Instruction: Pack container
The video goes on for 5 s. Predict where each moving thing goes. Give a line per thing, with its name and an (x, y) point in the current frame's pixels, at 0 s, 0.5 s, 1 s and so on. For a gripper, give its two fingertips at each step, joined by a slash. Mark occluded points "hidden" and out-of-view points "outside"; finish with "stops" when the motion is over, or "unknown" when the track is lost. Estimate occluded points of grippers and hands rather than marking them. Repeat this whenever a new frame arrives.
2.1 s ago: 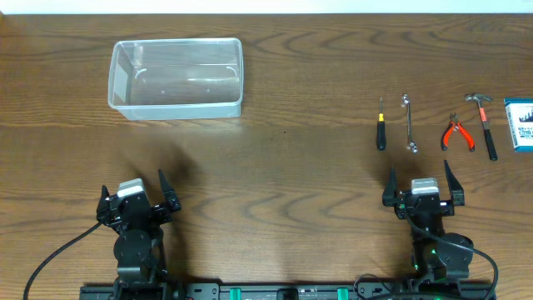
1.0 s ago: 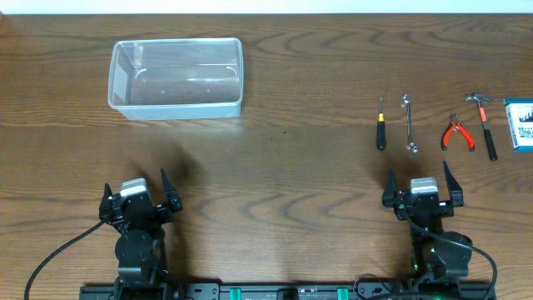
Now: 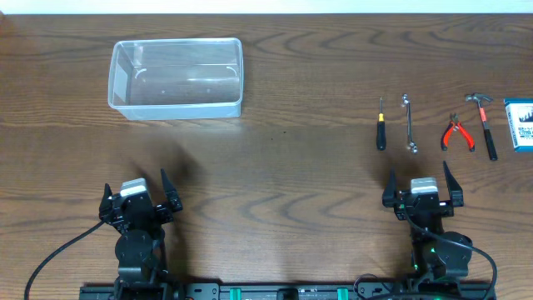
robot's right gripper: (393, 169)/(442, 163) (393, 169)/(442, 163) (386, 169)/(434, 163) (386, 164)/(424, 167) (376, 168)/(410, 170) (382, 143)/(424, 145) (394, 116)/(444, 117) (380, 116)/(428, 112) (333, 110)/(377, 95) (286, 120)/(324, 98) (269, 105)/(307, 82)

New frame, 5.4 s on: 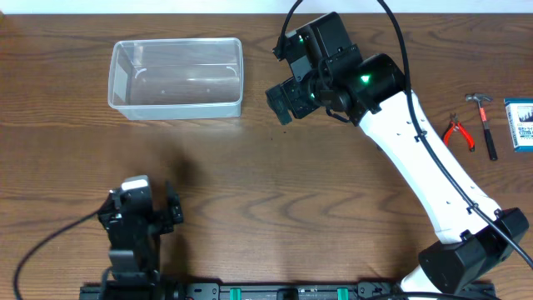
robot's left gripper: (120, 193)/(166, 184) (106, 153)/(159, 150) (101, 132)/(156, 128) (38, 174)/(92, 150) (33, 179)/(84, 152) (38, 177)/(89, 150) stops
robot's right gripper: (270, 103)/(308, 80) (266, 95)/(305, 72) (241, 111)/(275, 87) (233, 93)/(269, 68) (220, 71)/(251, 49) (221, 86)/(251, 68) (226, 88)/(256, 75) (227, 85)/(258, 76) (234, 93)/(266, 86) stops

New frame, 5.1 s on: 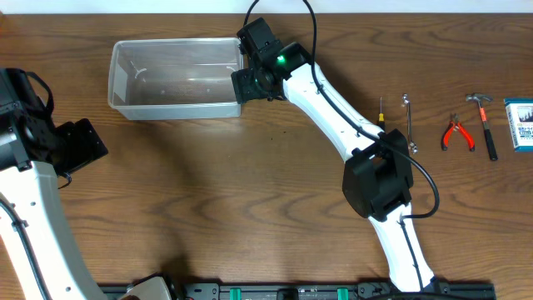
clear plastic container: (176, 78) (180, 81) (188, 84) (198, 88) (208, 92) (218, 96) (229, 99) (239, 101) (250, 102) (260, 100) (264, 100)
robot's left gripper: (42, 176)/(92, 149) (42, 177)/(92, 150) (42, 177)/(92, 150) (42, 177)/(92, 150) (42, 177)/(92, 150) (42, 177)/(92, 150) (42, 177)/(92, 150) (43, 178)/(92, 151) (47, 172)/(95, 145) (51, 163)/(99, 136) (74, 144)/(122, 125)
robot's right gripper: (238, 92)/(265, 87) (239, 98)/(266, 92) (245, 103)/(268, 99) (268, 89)/(280, 88) (276, 93)/(279, 92) (286, 98)/(287, 98) (298, 102)/(299, 102) (309, 106)/(310, 106) (317, 106)/(318, 105) (330, 105)/(331, 105) (333, 106)/(334, 106)

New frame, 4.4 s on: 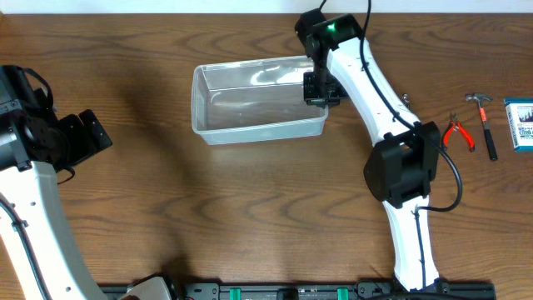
clear plastic container: (259, 100) (264, 99) (266, 103) (268, 104) (270, 103) stops
robot's left gripper: (51, 165)/(99, 137) (69, 147)/(117, 126) (80, 140)/(128, 122) (113, 129)/(158, 119) (137, 120)/(178, 110) (173, 104)/(212, 99) (183, 117)/(219, 111) (189, 114)/(213, 110) (190, 114)/(213, 110) (199, 118)/(221, 116) (202, 120)/(219, 118)
robot's right gripper: (328, 106)/(329, 106) (332, 105)/(333, 105) (335, 109)/(336, 109) (337, 108)/(338, 108) (337, 105)/(338, 105) (337, 105)/(338, 105) stops

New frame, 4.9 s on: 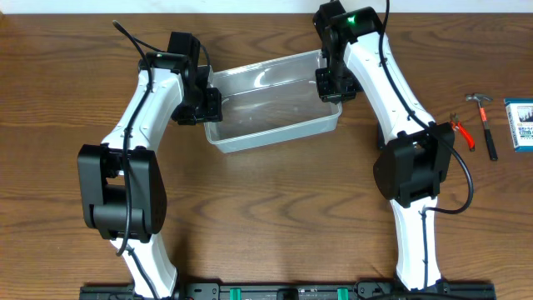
clear plastic container: (272, 101) (272, 102) (272, 107) (274, 107) (274, 107) (275, 107) (276, 107) (279, 107) (282, 107) stops
robot's left gripper: (201, 120)/(220, 118) (204, 120)/(217, 119) (207, 120)/(214, 119) (210, 119)/(211, 119) (211, 119)/(211, 119) (213, 119)/(214, 118) (213, 119)/(214, 118) (218, 119)/(219, 119) (220, 120)/(221, 120) stops
robot's right gripper: (338, 101)/(339, 101) (337, 104)/(338, 104) (337, 110)/(338, 110) (340, 110)/(341, 110) (340, 112)/(341, 112) (340, 113)/(341, 113) (341, 115)/(342, 115) (346, 115)/(347, 114) (347, 117)/(348, 117) stops

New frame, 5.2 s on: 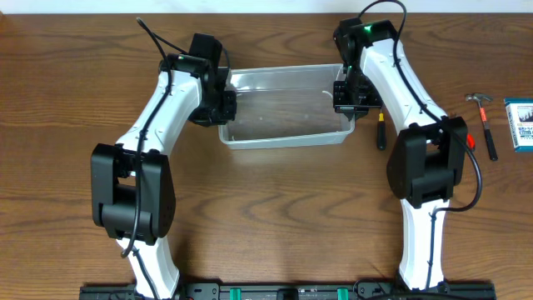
robot's left gripper: (226, 120)/(226, 120) (227, 121)/(234, 121) (226, 122)/(240, 122) (223, 121)/(243, 121) (220, 120)/(234, 119) (217, 120)/(227, 120) (210, 101)/(226, 101) (199, 83)/(214, 83) (132, 93)/(179, 88) (107, 102)/(155, 92) (107, 104)/(155, 94)
robot's right gripper: (353, 119)/(354, 119) (354, 119)/(355, 119) (353, 117)/(355, 117) (348, 110)/(364, 111) (351, 104)/(366, 105) (351, 84)/(365, 85) (350, 73)/(366, 73) (317, 75)/(323, 74) (250, 104)/(250, 104) (249, 113)/(249, 113) (252, 119)/(252, 119)

